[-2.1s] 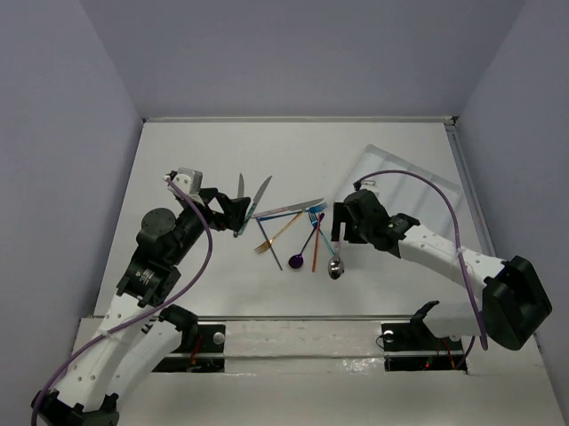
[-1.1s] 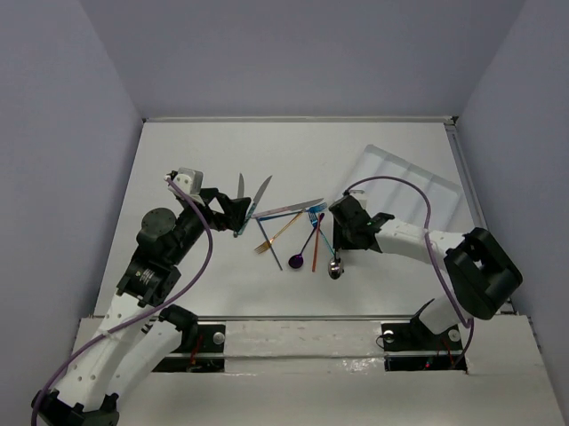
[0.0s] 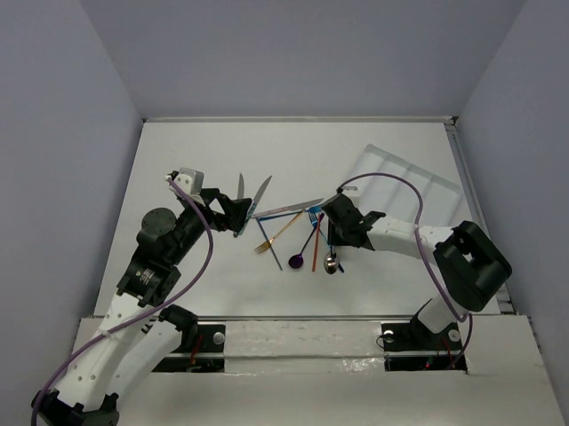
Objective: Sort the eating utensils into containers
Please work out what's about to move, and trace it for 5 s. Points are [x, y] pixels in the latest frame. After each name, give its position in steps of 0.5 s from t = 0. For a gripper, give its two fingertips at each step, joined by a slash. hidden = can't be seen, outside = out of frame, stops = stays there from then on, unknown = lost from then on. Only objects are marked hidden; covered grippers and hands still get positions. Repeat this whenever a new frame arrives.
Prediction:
silver spoon with pink handle: [333, 247] [331, 241] [331, 241] [329, 237] [329, 237] [329, 237] [332, 231] [346, 205] [364, 177] [363, 177] [358, 179]
right gripper: [330, 245]/[335, 245] [327, 240]/[333, 241] [328, 238]/[333, 239] [325, 237]/[332, 238] [325, 235]/[332, 236] [324, 235]/[331, 236] [327, 232]/[334, 233] [340, 207]/[348, 209] [356, 177]/[363, 181] [353, 170]/[365, 178] [338, 192]/[354, 201]

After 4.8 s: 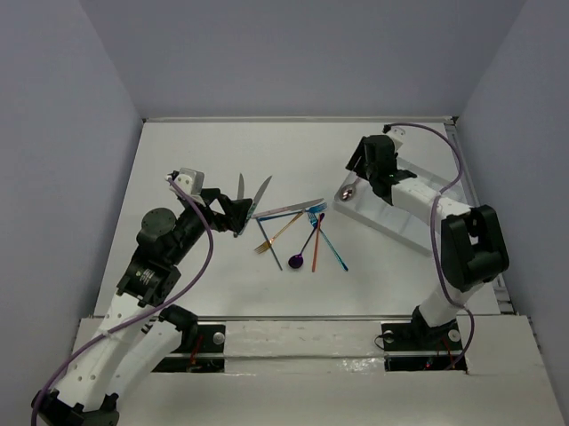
orange chopstick: [317, 245] [317, 245] [317, 245] [320, 244] [374, 206] [405, 195] [405, 201] [399, 199] stops
right gripper: [347, 168]/[366, 180] [324, 229]/[335, 233] [314, 252]/[321, 253] [316, 251]/[323, 252] [367, 213]/[374, 217] [394, 194]/[404, 201] [377, 205]/[391, 213] [324, 237]/[337, 239] [294, 247]/[307, 248] [302, 251]/[311, 252] [310, 251]/[317, 252]

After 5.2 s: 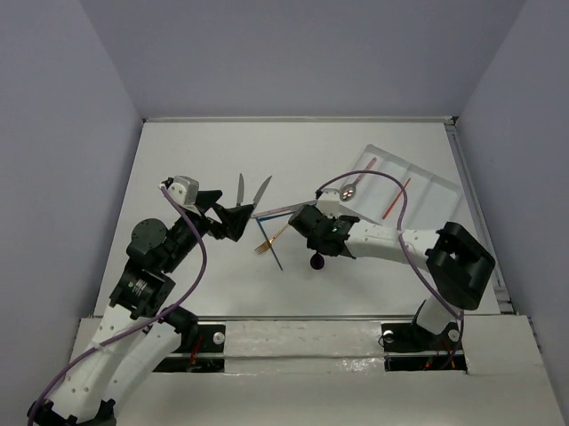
purple spoon: [317, 239] [357, 183] [367, 177] [361, 185] stops
teal-blue metallic fork: [326, 237] [326, 237] [326, 237] [326, 237] [326, 237] [326, 237] [324, 238] [319, 239] [343, 196] [384, 186] [380, 187]
right gripper: [314, 249]/[321, 251] [349, 192]/[356, 196] [355, 177]/[364, 182] [344, 182]/[363, 192] [321, 251]/[338, 248] [323, 250]/[334, 247] [320, 246]/[328, 243] [319, 247]/[325, 244] [341, 208]/[347, 210] [378, 185]/[385, 190] [375, 182]/[384, 189]

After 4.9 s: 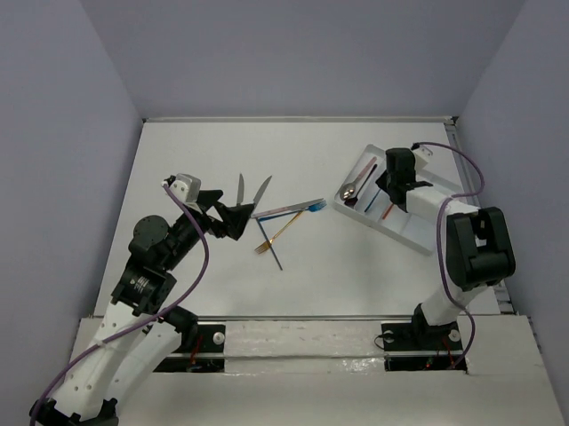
dark blue chopstick: [269, 244] [269, 244] [269, 244] [269, 244] [271, 243] [292, 219] [405, 180] [412, 189] [405, 195] [401, 199] [401, 199]
right gripper: [376, 183]/[383, 188] [353, 191]/[368, 201] [286, 233]/[295, 235] [273, 264]/[283, 261] [276, 263]/[284, 260] [296, 246]/[304, 244] [389, 204]/[396, 209] [392, 203]/[401, 210] [374, 203]/[389, 213] [320, 223]/[339, 227] [277, 239]/[290, 238]

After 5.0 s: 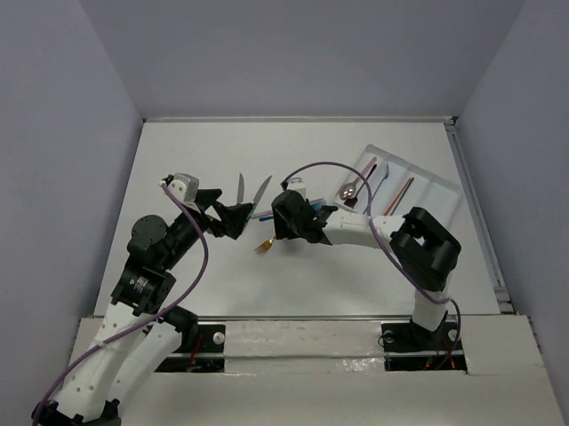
gold fork: [280, 232] [280, 232] [283, 233] [297, 242] [296, 242] [297, 242] [310, 249] [354, 200] [380, 182] [385, 182] [383, 186]
right gripper: [277, 239]/[290, 238] [269, 244]/[278, 242] [272, 244]/[278, 242] [290, 258]/[297, 258] [288, 258]/[295, 258] [290, 256]/[297, 257] [308, 263]/[316, 264] [348, 213]/[356, 216] [374, 190]/[381, 194] [364, 190]/[372, 195] [329, 201]/[339, 204]

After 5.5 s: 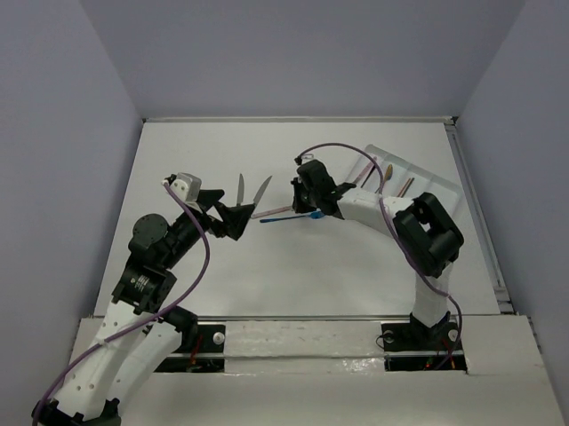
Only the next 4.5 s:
blue metallic fork: [295, 217] [293, 217] [290, 225] [305, 248] [306, 249] [305, 248] [303, 244] [311, 246] [348, 206] [384, 179]
right gripper: [295, 211]/[306, 213] [281, 220]/[289, 219] [278, 230]/[285, 227] [297, 251]/[304, 250] [299, 258]/[311, 256] [297, 257]/[311, 256] [295, 249]/[304, 247] [306, 249]/[314, 249] [345, 210]/[352, 212] [380, 179]/[387, 183]

